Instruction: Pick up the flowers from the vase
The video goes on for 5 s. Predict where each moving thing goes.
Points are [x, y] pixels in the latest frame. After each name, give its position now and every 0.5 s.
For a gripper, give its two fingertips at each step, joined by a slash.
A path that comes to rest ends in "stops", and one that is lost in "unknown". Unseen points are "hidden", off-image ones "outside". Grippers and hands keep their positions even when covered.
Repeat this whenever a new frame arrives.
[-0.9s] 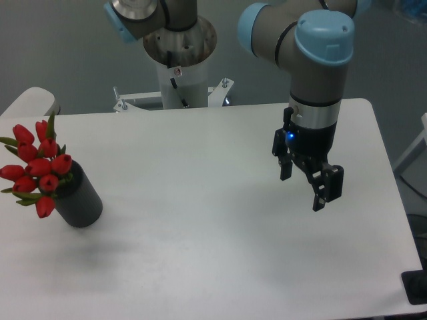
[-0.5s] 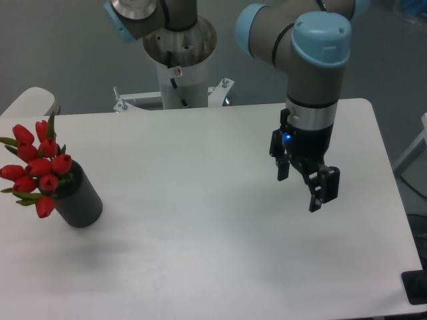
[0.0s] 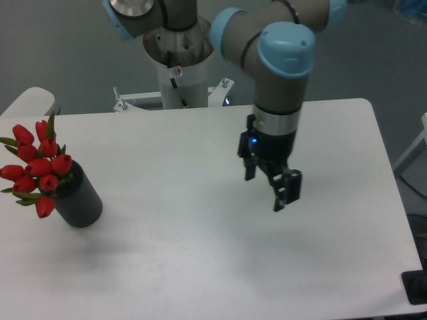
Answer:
red tulip bouquet: [39, 169] [39, 169] [39, 169] [39, 169] [39, 169] [39, 169] [39, 169] [33, 176] [26, 174] [18, 162] [15, 149]
gripper: [277, 207]/[250, 178] [221, 205]/[191, 179] [162, 183]/[135, 154] [106, 178]/[84, 144] [77, 187]/[58, 152] [66, 190]/[46, 154] [58, 189]/[43, 159] [52, 184]/[44, 169] [46, 183]/[40, 171] [30, 168]/[22, 157] [19, 160]/[11, 150]

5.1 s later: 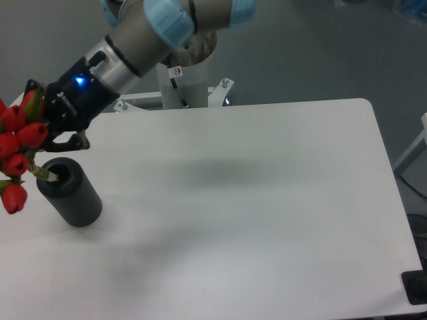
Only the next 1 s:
red tulip bouquet: [14, 147] [92, 168] [171, 189]
gripper: [18, 157]/[10, 147] [81, 164]/[72, 155] [183, 203]/[173, 196]

